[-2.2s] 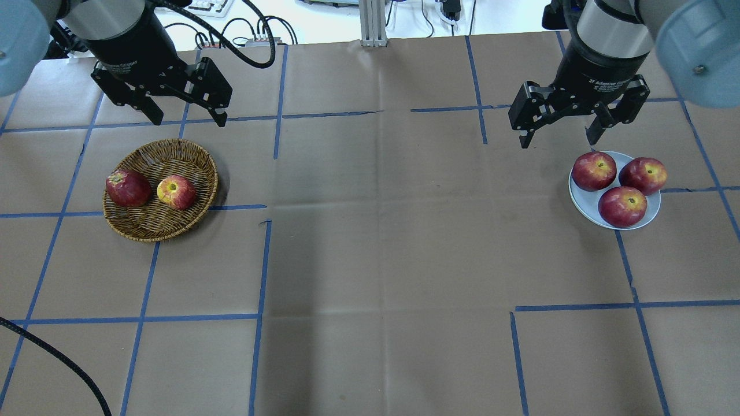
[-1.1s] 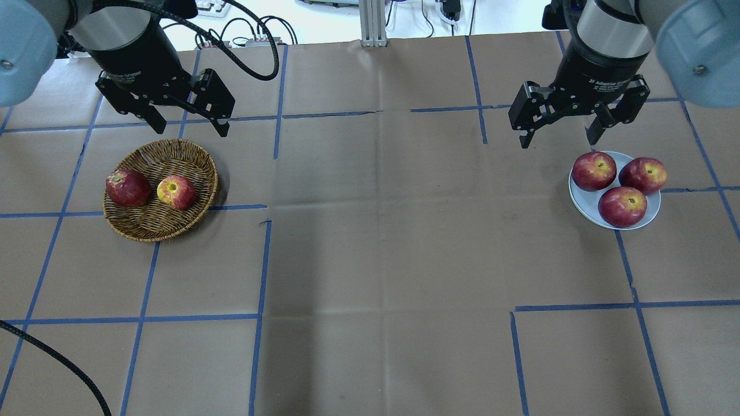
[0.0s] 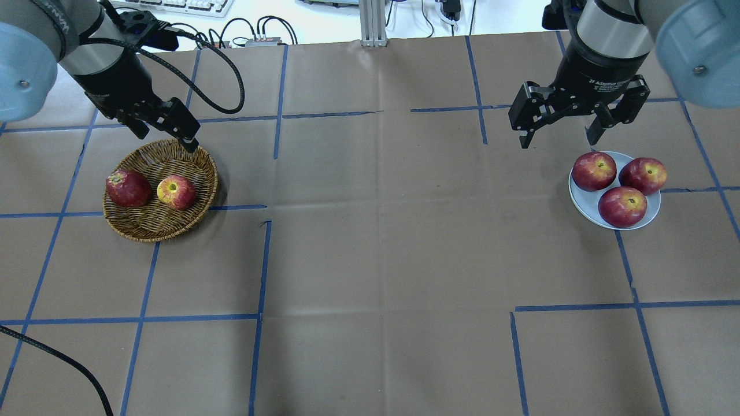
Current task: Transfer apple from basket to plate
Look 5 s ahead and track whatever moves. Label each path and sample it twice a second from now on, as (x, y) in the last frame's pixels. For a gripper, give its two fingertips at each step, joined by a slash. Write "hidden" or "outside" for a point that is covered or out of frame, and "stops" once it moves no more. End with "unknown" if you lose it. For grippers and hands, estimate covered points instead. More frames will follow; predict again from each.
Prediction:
red-yellow apple: (176, 192) (176, 192) (176, 192) (176, 192) (175, 192) (173, 191) (169, 180) (240, 164) (317, 169) (381, 178) (383, 185)
robot's left gripper: (148, 135)/(193, 147) (129, 145)/(166, 161) (142, 164)/(173, 184) (154, 181)/(183, 199) (160, 185)/(187, 202) (166, 186)/(188, 200) (167, 179)/(185, 190) (230, 162)/(253, 168) (331, 162)/(355, 165) (371, 177)/(394, 181) (371, 183)/(394, 187)

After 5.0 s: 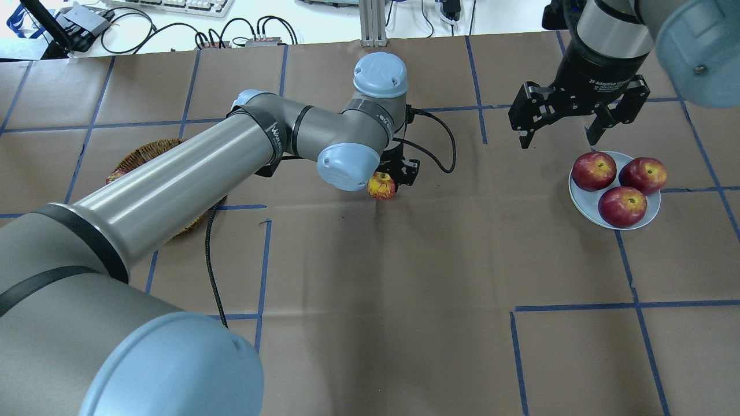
red-yellow apple: (383, 185) (382, 187) (383, 187) (384, 186) (384, 186) (384, 186) (384, 186) (384, 186) (383, 187) (387, 179) (457, 150)
robot's left gripper: (371, 183)/(394, 187) (369, 184)/(393, 188) (362, 179)/(398, 185) (317, 137)/(364, 143) (221, 127)/(278, 133) (207, 135)/(262, 145) (196, 143)/(251, 152) (190, 153)/(245, 162) stops
robot's right gripper: (526, 143)/(588, 140) (525, 142)/(586, 139) (524, 130)/(586, 127) (525, 125)/(587, 123) (487, 117)/(546, 117) (399, 132)/(448, 133) (365, 152)/(408, 154) (366, 172)/(406, 173) (369, 180)/(406, 181) (378, 174)/(401, 174) (418, 145)/(444, 145)

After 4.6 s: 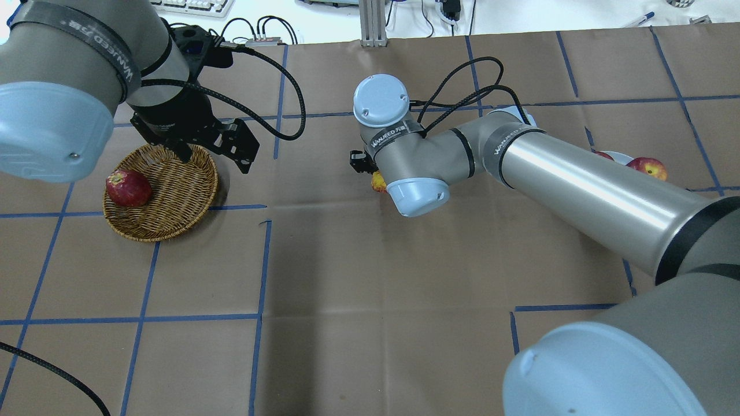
red-yellow apple: (387, 178) (466, 147) (552, 130) (632, 142) (642, 162) (638, 168) stops
robot's right gripper: (379, 171)/(402, 172) (428, 141)/(454, 141) (542, 123)/(569, 118) (622, 142)/(647, 134) (627, 161)/(651, 153) (623, 167)/(646, 159) (622, 168)/(651, 158) (624, 145)/(668, 130) (595, 115)/(645, 104) (531, 128)/(590, 125) (506, 134)/(567, 134)

